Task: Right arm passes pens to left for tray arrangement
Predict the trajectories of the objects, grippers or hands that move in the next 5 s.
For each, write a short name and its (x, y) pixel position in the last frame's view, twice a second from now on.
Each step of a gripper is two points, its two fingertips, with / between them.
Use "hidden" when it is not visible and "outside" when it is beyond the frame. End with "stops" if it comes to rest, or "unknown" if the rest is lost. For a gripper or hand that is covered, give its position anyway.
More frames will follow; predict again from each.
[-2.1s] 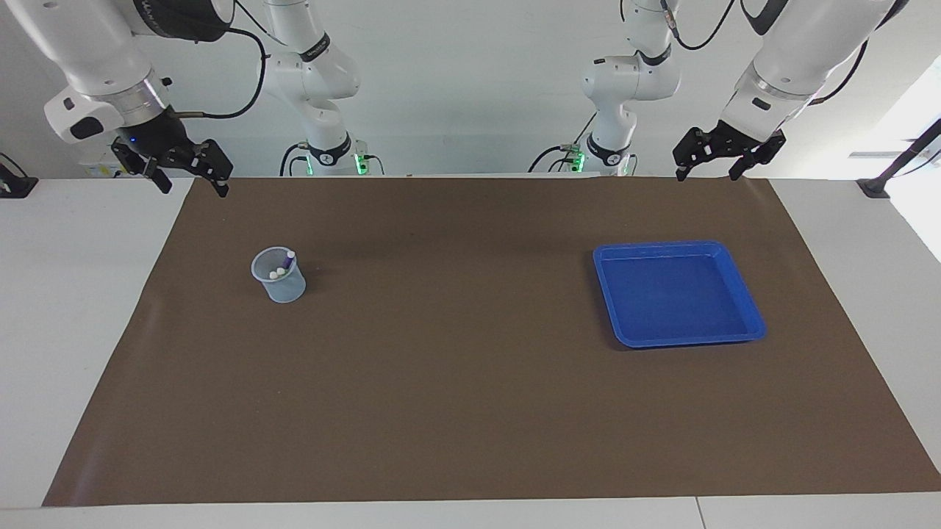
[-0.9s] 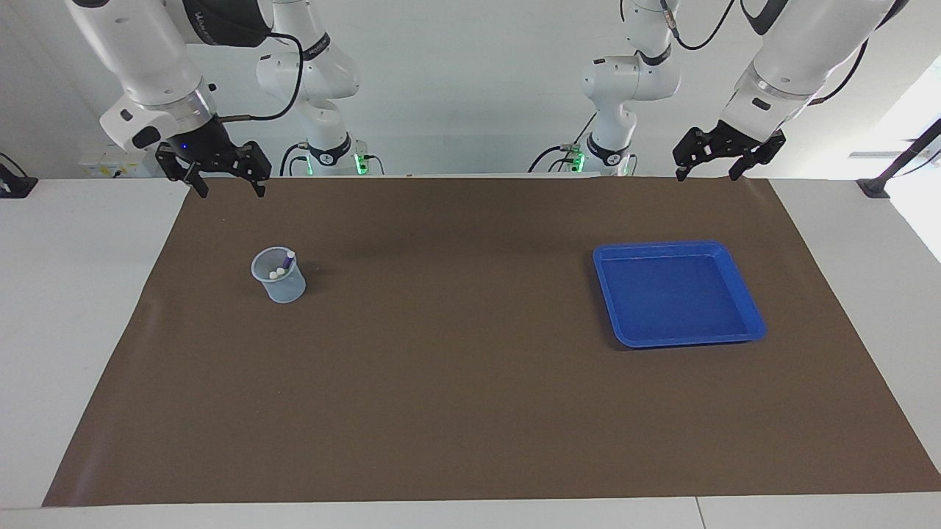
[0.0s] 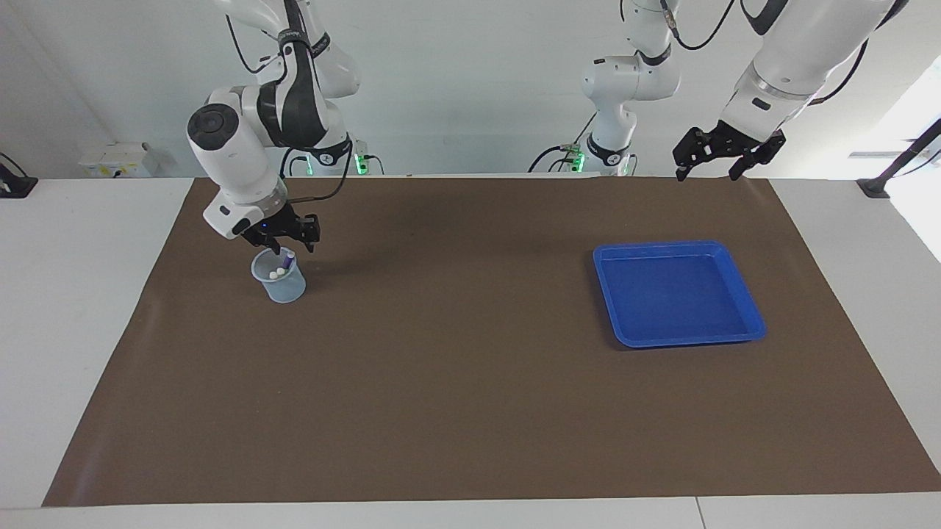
purple pen: (285, 272) (285, 272) (285, 272) (285, 272) (285, 272) (285, 272) (285, 272) (285, 270) (280, 259) (315, 235) (362, 217)
robot's left gripper: (683, 177)/(732, 175) (683, 177)/(732, 175) (683, 177)/(732, 175) (683, 177)/(732, 175) (683, 177)/(732, 175) (682, 177)/(732, 175) (682, 177)/(732, 175) (682, 177)/(732, 175) (682, 177)/(732, 175) (681, 178)/(729, 175) (647, 186)/(684, 172)
robot's right gripper: (279, 252)/(311, 250) (280, 254)/(308, 250) (283, 257)/(308, 253) (283, 259)/(306, 256) (285, 259)/(304, 257) (284, 260)/(303, 257) (282, 260)/(296, 258) (281, 261)/(290, 260) (265, 251)/(274, 250) (262, 209)/(272, 208) (344, 208)/(352, 207)

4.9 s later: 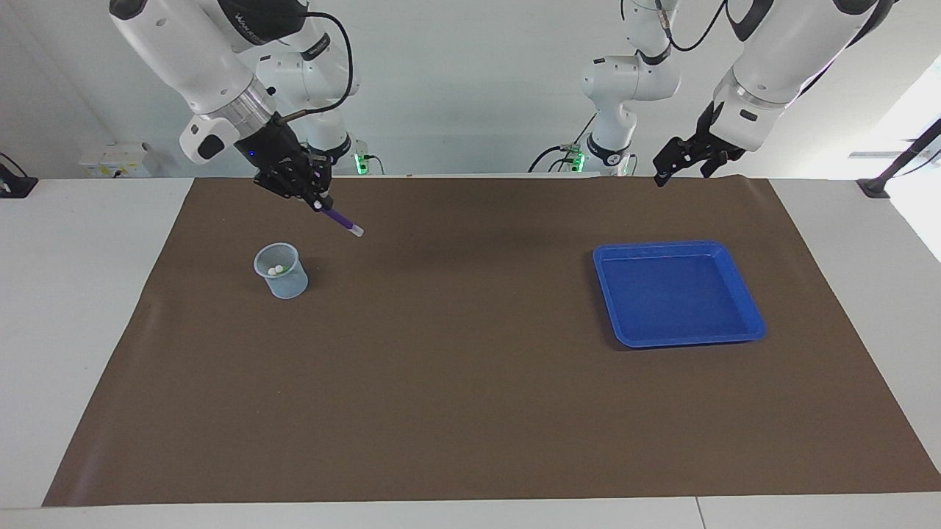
purple pen: (340, 219) (419, 211) (483, 212) (497, 205) (503, 201) (504, 200) (504, 200) (504, 200) (506, 197) (507, 198) (515, 204)
robot's left gripper: (660, 182)/(703, 173) (615, 199)/(633, 174) (573, 203)/(566, 166) (558, 232)/(543, 192) (515, 223)/(505, 184) (510, 221)/(501, 185) (506, 216)/(499, 184) (502, 210)/(498, 190) (502, 205)/(500, 198) (502, 206)/(501, 199) (510, 212)/(508, 205)
robot's right gripper: (322, 208)/(331, 206) (396, 199)/(403, 199) (462, 197)/(467, 198) (474, 190)/(480, 191) (483, 185)/(488, 186) (483, 185)/(489, 185) (482, 185)/(488, 186) (481, 186)/(487, 186) (482, 185)/(488, 186) (476, 186)/(487, 188) (427, 196)/(462, 193)

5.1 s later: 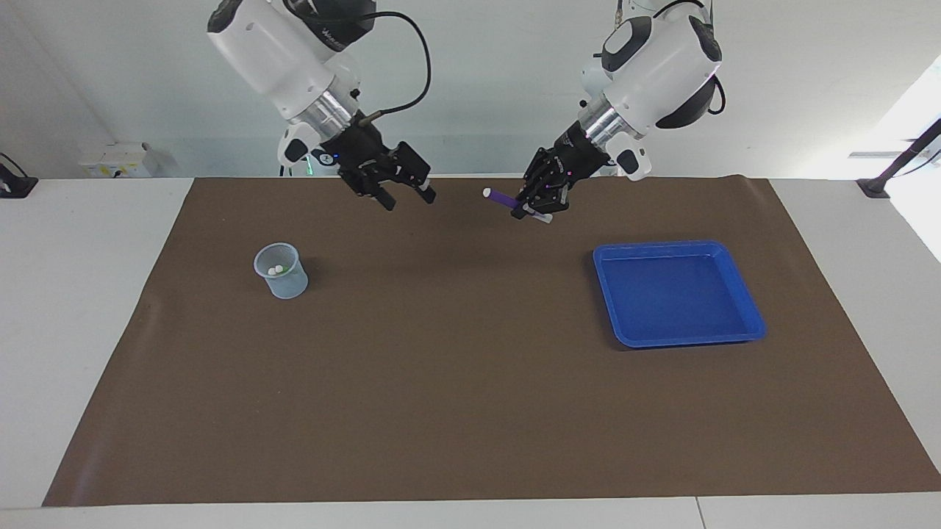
purple pen: (518, 206) (577, 232) (628, 258) (646, 279) (644, 285) stops
robot's left gripper: (516, 216)/(515, 210) (572, 242)/(574, 238) (631, 265)/(636, 263) (641, 288)/(647, 287) (640, 292)/(647, 291) (638, 291)/(644, 290) (628, 291)/(657, 288) (628, 291)/(658, 288) (633, 284)/(665, 278) (625, 245)/(656, 228) (595, 201)/(614, 178)
robot's right gripper: (396, 207)/(433, 200) (327, 231)/(371, 206) (305, 262)/(329, 224) (275, 279)/(279, 243) (284, 283)/(282, 255) stops

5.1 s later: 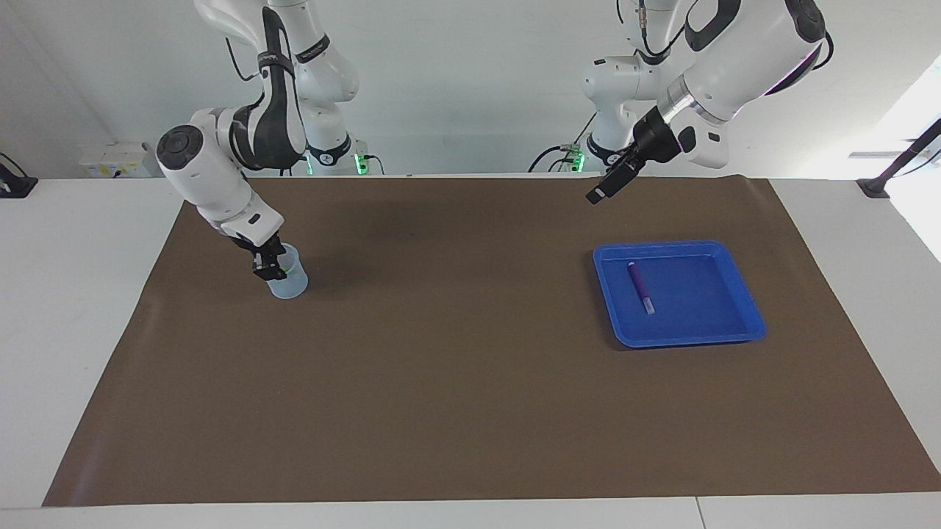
robot's left gripper: (593, 199)/(610, 176) (584, 197)/(596, 170) (586, 200)/(596, 171) (586, 201)/(596, 172) stops
robot's right gripper: (282, 278)/(282, 255) (284, 277)/(283, 256) (282, 277)/(282, 257) (282, 271)/(282, 260) (278, 266)/(277, 255) (273, 274)/(274, 241) (269, 276)/(282, 239) (262, 268)/(299, 248) (265, 260)/(296, 259) (267, 262)/(293, 261) (262, 267)/(287, 266)

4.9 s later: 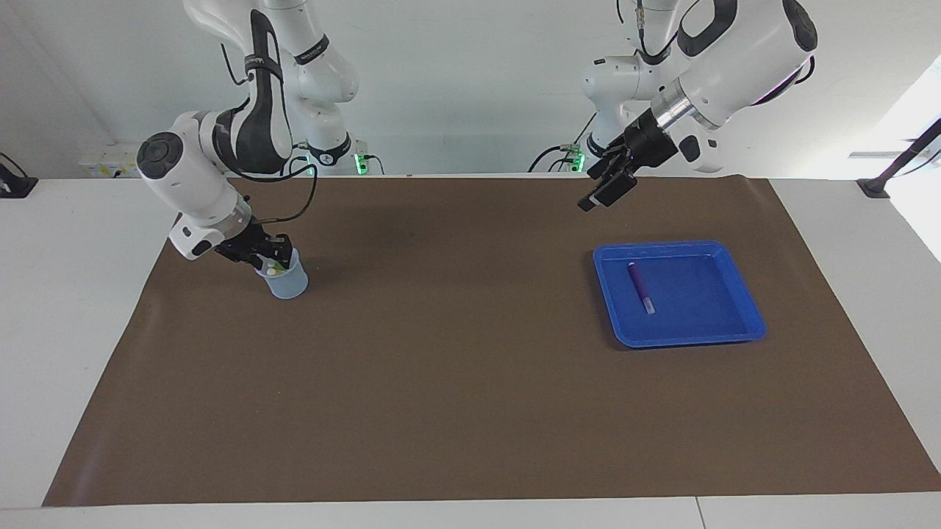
green pen: (284, 270) (284, 270) (283, 270) (272, 249) (317, 231) (408, 225) (472, 221) (507, 215) stops
robot's left gripper: (584, 207)/(592, 177) (584, 207)/(591, 178) (584, 207)/(591, 178) (585, 208)/(592, 178) (584, 210)/(590, 181) (586, 211)/(590, 182) (589, 214)/(586, 179) (567, 215)/(552, 175) (550, 220)/(532, 184) (525, 223)/(508, 189) (518, 232)/(499, 199)
robot's right gripper: (262, 267)/(287, 266) (267, 268)/(285, 267) (272, 267)/(280, 267) (256, 246)/(264, 246) (286, 218)/(295, 216) (392, 219)/(400, 218) (459, 216)/(466, 216) (487, 204)/(493, 205) stops

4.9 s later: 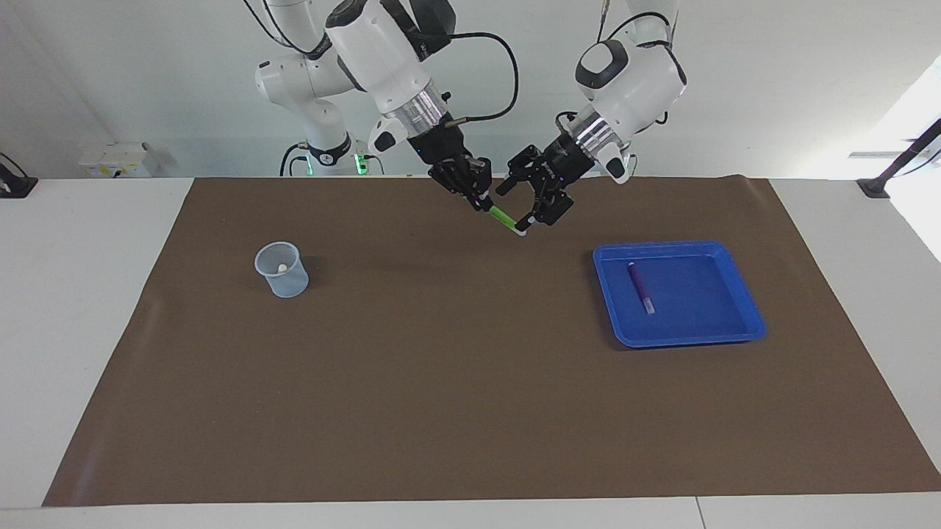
green pen: (501, 217) (501, 217) (501, 217) (501, 217) (500, 216) (502, 217) (510, 221) (563, 236) (626, 254) (681, 271) (684, 287)
robot's left gripper: (518, 229)/(499, 196) (510, 237)/(492, 206) (505, 235)/(492, 211) (503, 233)/(492, 214) (501, 228)/(497, 222) (502, 228)/(498, 222) (507, 231)/(504, 225) (561, 250)/(559, 244) (625, 264)/(628, 261) (680, 283)/(687, 281) (680, 296)/(687, 295)
robot's right gripper: (483, 208)/(490, 208) (482, 207)/(489, 207) (483, 208)/(489, 209) (482, 209)/(489, 209) (481, 209)/(487, 209) (479, 209)/(489, 209) (423, 209)/(463, 207) (280, 241)/(322, 229) (262, 265)/(294, 253) (261, 276)/(289, 266) (266, 278)/(291, 269)

